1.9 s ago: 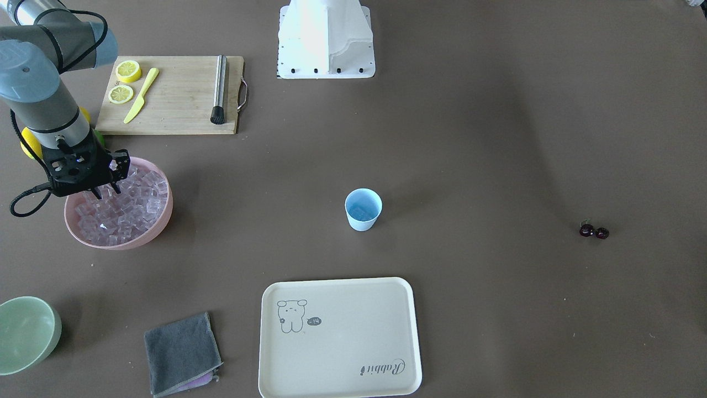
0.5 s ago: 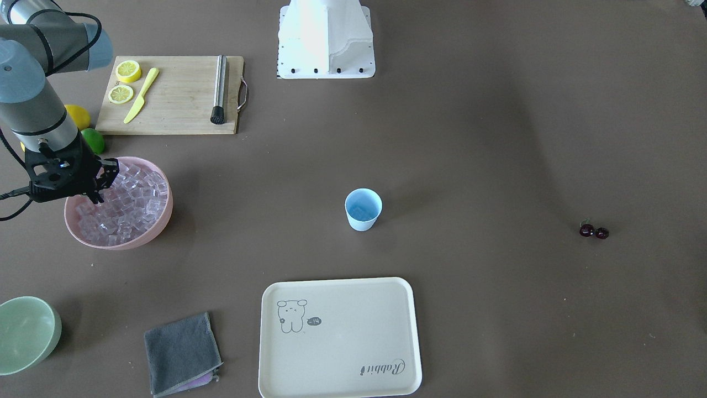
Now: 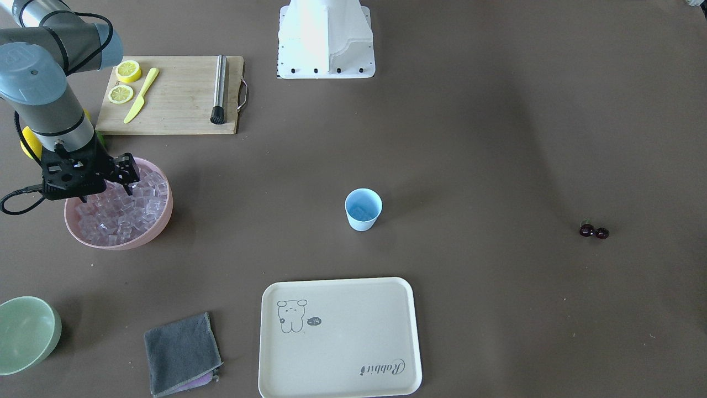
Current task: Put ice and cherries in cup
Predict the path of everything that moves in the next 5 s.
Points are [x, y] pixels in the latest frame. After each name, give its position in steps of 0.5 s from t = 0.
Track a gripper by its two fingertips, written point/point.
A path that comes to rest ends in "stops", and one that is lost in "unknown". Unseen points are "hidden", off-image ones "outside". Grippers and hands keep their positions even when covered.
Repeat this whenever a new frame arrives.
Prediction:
clear ice cube: [125, 202] [125, 202] [125, 202] [125, 202] [125, 202] [125, 202] [122, 202] [121, 204] [120, 207] [177, 212] [251, 217]
robot's right gripper: [131, 194]/[90, 201] [139, 193]/[95, 197] [140, 194]/[99, 196] [138, 196]/[103, 198] [136, 198]/[100, 199] [134, 201]/[115, 202] [134, 205]/[121, 206] [122, 206]/[109, 207] [124, 212]/[109, 213] [180, 221]/[163, 223] [271, 235]/[256, 238]

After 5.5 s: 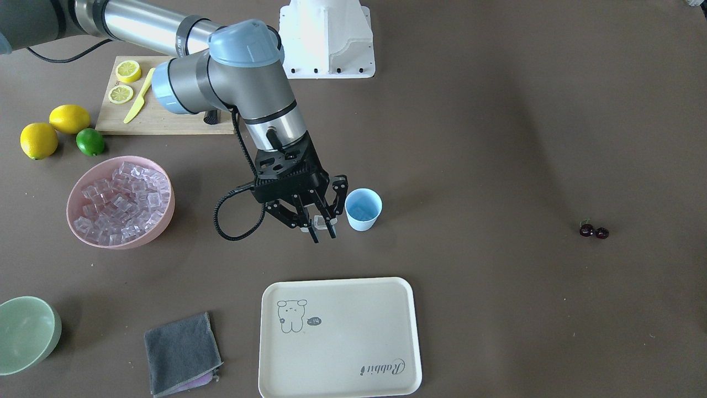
clear ice cube: [321, 222] [346, 214] [368, 206] [369, 211] stops
robot's left gripper: outside outside outside outside outside outside outside outside/[685, 215] [704, 226]/[664, 224] [648, 232]/[609, 226] [622, 235]/[583, 228]
robot's right gripper: [333, 239]/[319, 243] [379, 210]/[366, 214] [381, 221]/[369, 225] [373, 225]/[361, 229] [383, 211]/[344, 227] [315, 231]/[268, 251] [159, 228]/[105, 250] [41, 222]/outside outside outside outside

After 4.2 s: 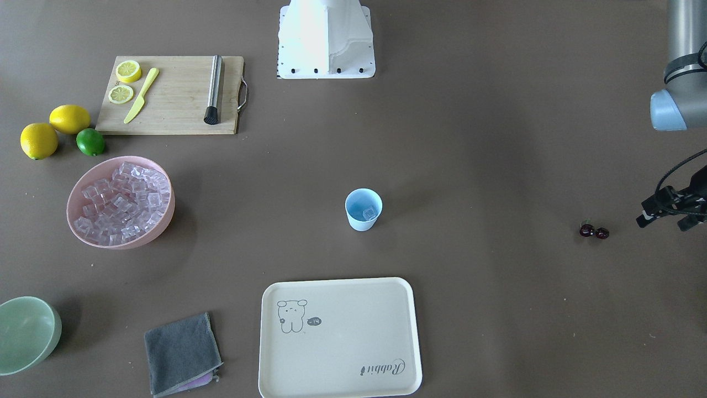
robot's left gripper: [678, 228]/[639, 225] [625, 235]/[586, 227] [631, 235]/[594, 229] [635, 235]/[603, 231] [630, 236]/[602, 233] [626, 236]/[597, 233] [620, 234]/[593, 231] stops

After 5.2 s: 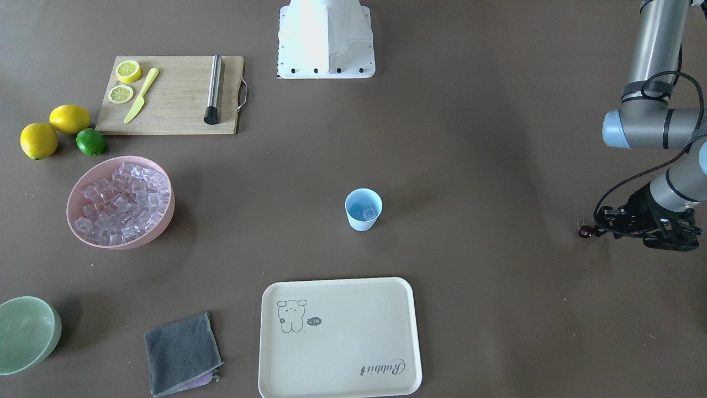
pair of dark cherries: [592, 230] [598, 232] [580, 233] [520, 232] [414, 220] [373, 207] [360, 204] [363, 209] [366, 214] stops
robot's left gripper: [615, 236]/[596, 233] [606, 236]/[598, 235] [618, 241]/[610, 239] [540, 240]/[533, 238] [426, 227]/[419, 225] [377, 211]/[370, 209] [368, 205]/[361, 202] [376, 211]/[369, 209] [388, 214]/[365, 206] [434, 215]/[393, 203] [584, 230]/[541, 219]

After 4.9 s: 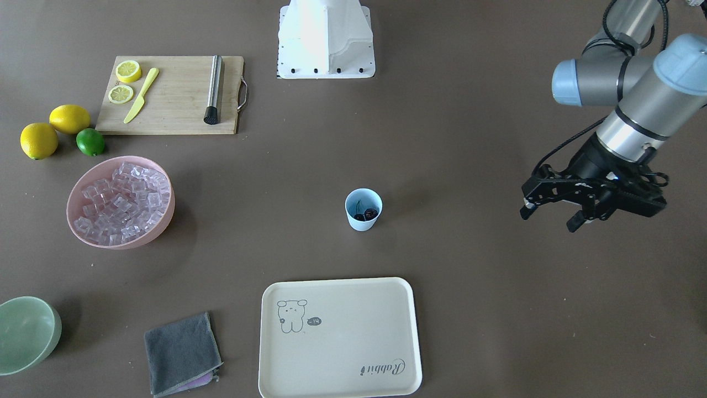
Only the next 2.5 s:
robot's left gripper: [562, 229]/[519, 217] [695, 225]/[647, 218] outside outside stops

